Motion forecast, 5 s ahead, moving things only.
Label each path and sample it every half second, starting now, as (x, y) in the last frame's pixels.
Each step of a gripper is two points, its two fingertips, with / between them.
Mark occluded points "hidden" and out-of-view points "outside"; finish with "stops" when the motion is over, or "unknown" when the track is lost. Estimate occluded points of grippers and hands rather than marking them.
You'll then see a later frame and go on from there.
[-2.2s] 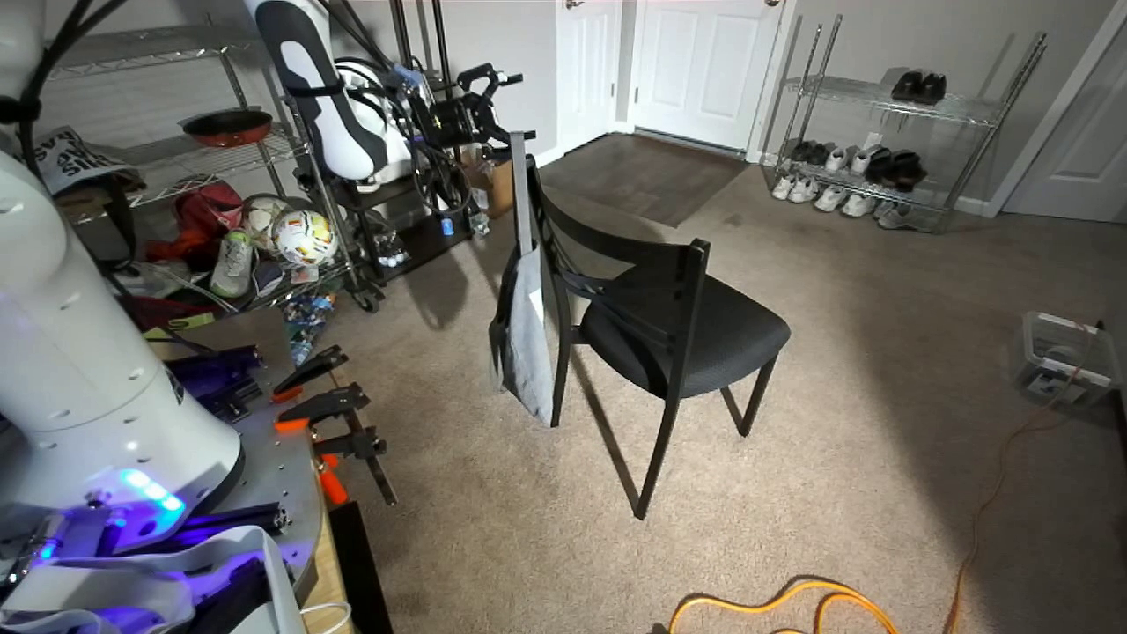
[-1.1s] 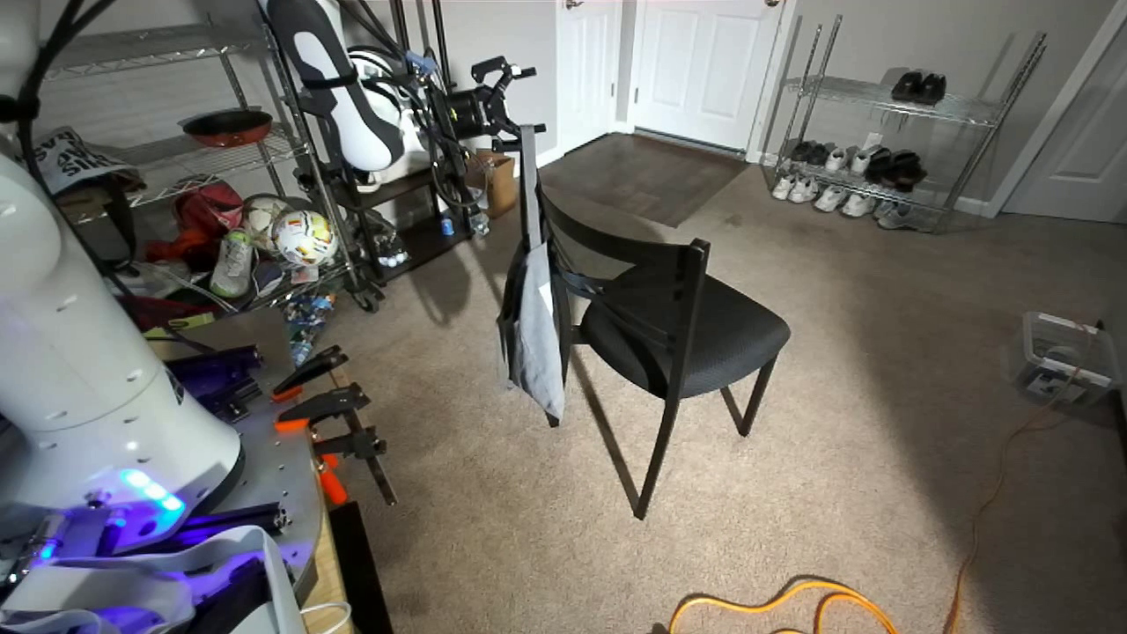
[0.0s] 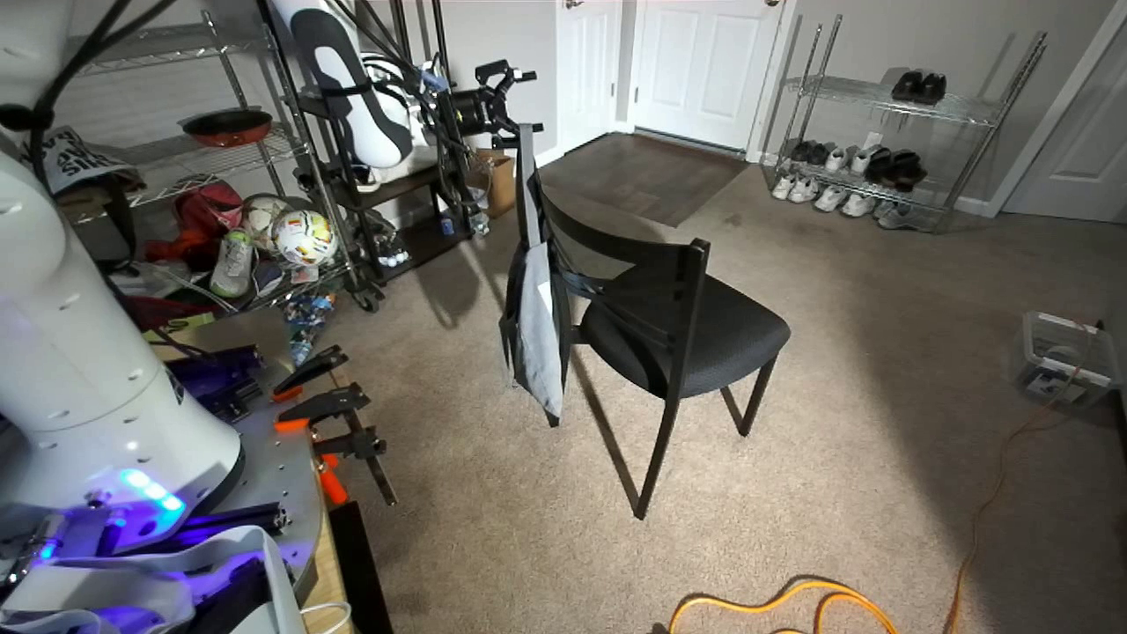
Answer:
grey tote bag: (534, 313) (519, 284) (519, 288) (521, 295) (539, 302) (534, 308) (528, 319) (530, 316) (536, 295) (540, 298) (544, 305)
gripper: (536, 76)/(542, 122) (534, 66)/(538, 111) (541, 66)/(544, 111) (545, 70)/(550, 116) (550, 89)/(553, 136) (549, 119)/(545, 160) (547, 111)/(542, 150) (554, 105)/(548, 143) (560, 90)/(555, 129) (565, 101)/(562, 140) (561, 136)/(558, 164)

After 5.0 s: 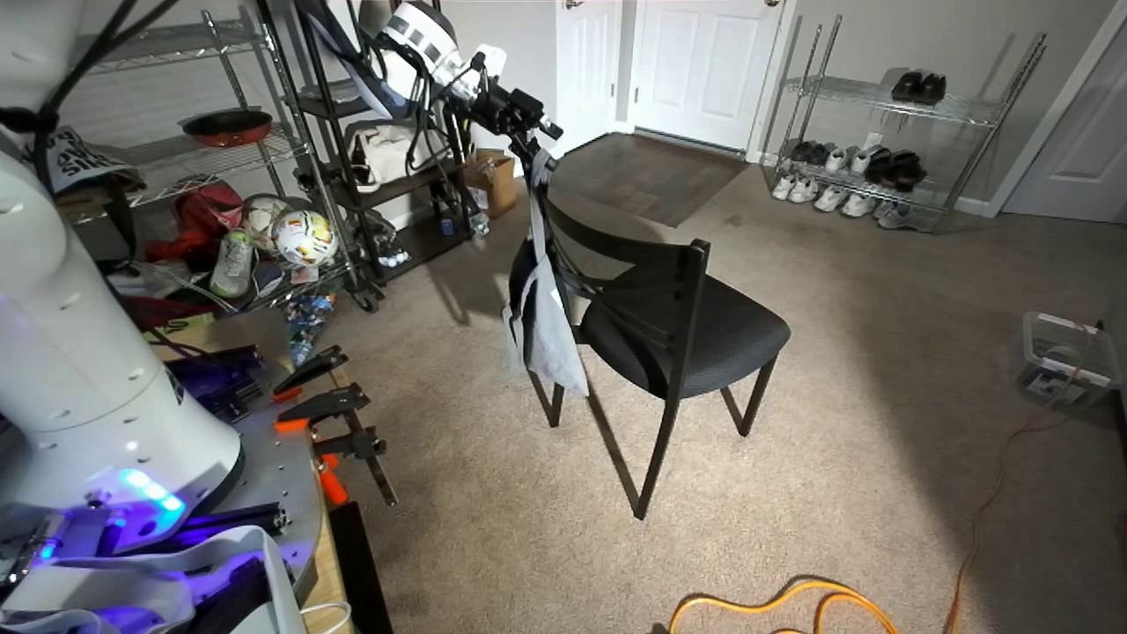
gripper: (561, 136)/(558, 164) (551, 158)/(553, 178) (542, 174)/(551, 188) (548, 170)/(560, 178) (554, 155)/(568, 157) (533, 170)/(553, 168) (520, 185)/(546, 183) (538, 175)/(559, 170) (540, 171)/(561, 165) (539, 174)/(559, 168) (550, 170)/(565, 154)

